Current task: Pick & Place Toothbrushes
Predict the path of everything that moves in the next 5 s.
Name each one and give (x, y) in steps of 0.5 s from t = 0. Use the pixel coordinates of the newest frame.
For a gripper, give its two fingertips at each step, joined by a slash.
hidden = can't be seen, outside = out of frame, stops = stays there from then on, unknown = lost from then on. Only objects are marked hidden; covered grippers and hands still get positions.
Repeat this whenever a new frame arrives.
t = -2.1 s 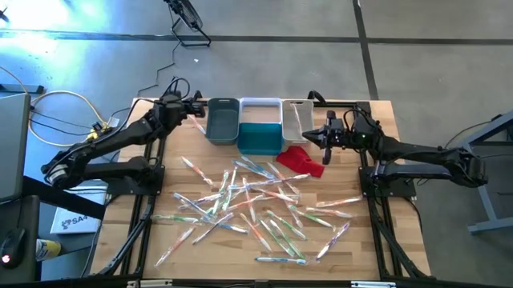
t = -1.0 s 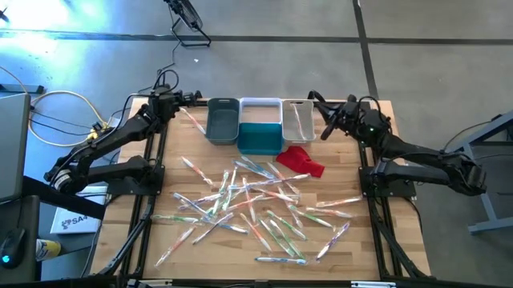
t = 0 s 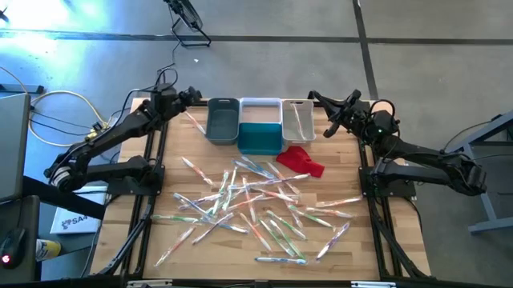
robot's left gripper: (193, 95)/(193, 95) (195, 98)/(195, 98) (185, 102)/(185, 102) (187, 110)/(191, 107) (189, 118)/(194, 114) (186, 118)/(191, 114) (186, 117)/(191, 113) (188, 120)/(193, 117) stops

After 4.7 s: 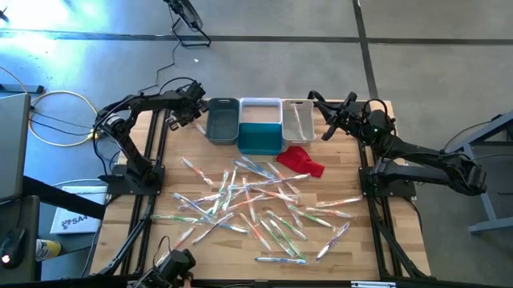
orange wrapped toothbrush: (194, 122) (193, 123) (193, 123) (194, 124) (197, 125) (203, 114) (210, 100) (220, 85) (231, 65) (252, 62) (261, 71)
robot's left gripper: (188, 121)/(194, 118) (189, 122)/(193, 120) (191, 122)/(192, 121) (192, 124)/(193, 123) (196, 122)/(197, 122) (204, 103)/(206, 102) (212, 93)/(213, 93) (223, 80)/(224, 80) (234, 55)/(235, 56) (255, 58)/(255, 59) (264, 67)/(264, 68)
robot's right gripper: (317, 102)/(317, 102) (317, 102)/(317, 102) (317, 102)/(317, 102) (316, 103)/(316, 103) (316, 103)/(316, 103) (316, 103)/(316, 102) (319, 99)/(319, 99) (321, 97)/(321, 97) (325, 93)/(325, 92) (311, 102)/(311, 102) (301, 97)/(301, 97)

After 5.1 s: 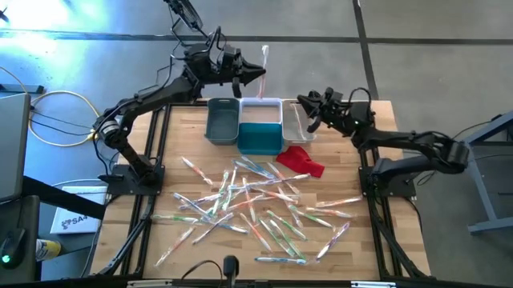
orange wrapped toothbrush: (263, 73) (264, 78) (265, 83) (269, 90) (270, 93) (269, 92) (269, 92) (269, 91) (271, 89) (272, 87) (277, 86)
robot's left gripper: (265, 69)/(266, 70) (266, 75)/(266, 76) (267, 80)/(267, 81) (273, 88)/(273, 89) (273, 92)/(273, 93) (271, 90)/(271, 91) (271, 90)/(271, 91) (271, 90)/(271, 91) (271, 85)/(271, 89) (269, 83)/(269, 90) (254, 74)/(254, 80)
robot's right gripper: (297, 96)/(297, 96) (278, 94)/(280, 88) (266, 97)/(268, 88) (264, 101)/(266, 93) (264, 103)/(265, 94) (265, 98)/(267, 92) (266, 97)/(266, 95) (266, 96)/(266, 95) (266, 96)/(266, 95) (269, 91)/(269, 91) (276, 88)/(276, 88)

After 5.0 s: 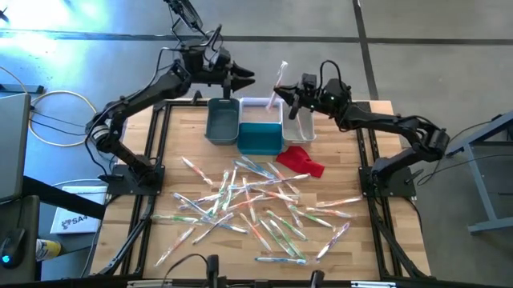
orange wrapped toothbrush: (277, 86) (289, 86) (296, 102) (295, 109) (293, 116) (293, 121) stops
robot's left gripper: (254, 74)/(254, 80) (245, 63)/(248, 67) (242, 60)/(246, 64) (241, 63)/(246, 67) (241, 63)/(246, 67) (241, 64)/(245, 68) (241, 64)/(245, 68) (241, 64)/(245, 68) (241, 64)/(245, 68) (252, 92)/(255, 96) (248, 127)/(252, 133)
robot's right gripper: (276, 88)/(276, 88) (288, 87)/(288, 87) (293, 104)/(294, 104) (292, 112)/(293, 111) (293, 122)/(293, 122) (292, 122)/(295, 121) (293, 110)/(295, 108) (295, 102)/(298, 99) stops

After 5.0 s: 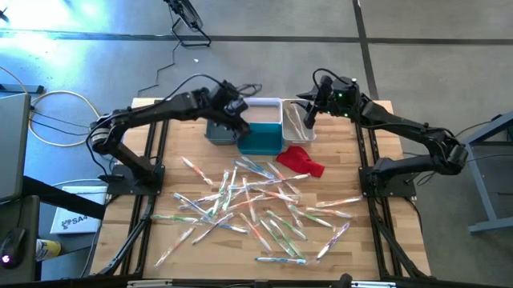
robot's left gripper: (248, 127)/(252, 133) (250, 139)/(254, 144) (249, 148)/(254, 154) (243, 157)/(250, 161) (238, 164)/(246, 167) (224, 157)/(225, 157) (212, 157)/(212, 157) (208, 160)/(208, 160) (211, 158)/(211, 158) (219, 162)/(219, 162) (222, 164)/(223, 164)

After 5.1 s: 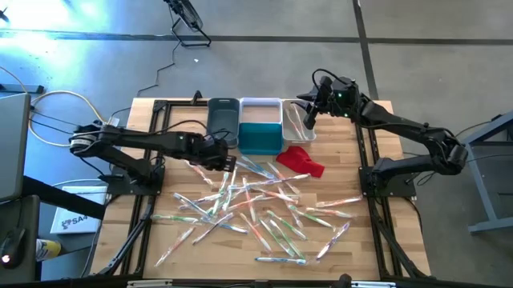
green wrapped toothbrush: (220, 193) (220, 193) (220, 193) (220, 193) (220, 193) (220, 193) (221, 194) (222, 192) (227, 180) (232, 167) (239, 164)
blue wrapped toothbrush: (193, 206) (193, 206) (193, 206) (193, 206) (193, 206) (193, 205) (191, 204) (190, 201) (193, 192) (195, 183) (195, 187)
pink wrapped toothbrush: (201, 200) (201, 200) (201, 200) (201, 200) (201, 200) (201, 200) (201, 200) (201, 198) (207, 188) (212, 178) (215, 183)
robot's left gripper: (223, 166)/(226, 166) (226, 170)/(231, 172) (225, 175)/(231, 176) (223, 174)/(229, 175) (224, 174)/(229, 176) (227, 179)/(232, 180) (227, 180)/(231, 181) (228, 180)/(229, 180) (237, 159)/(238, 159) (246, 149)/(247, 149) (253, 146)/(254, 146)

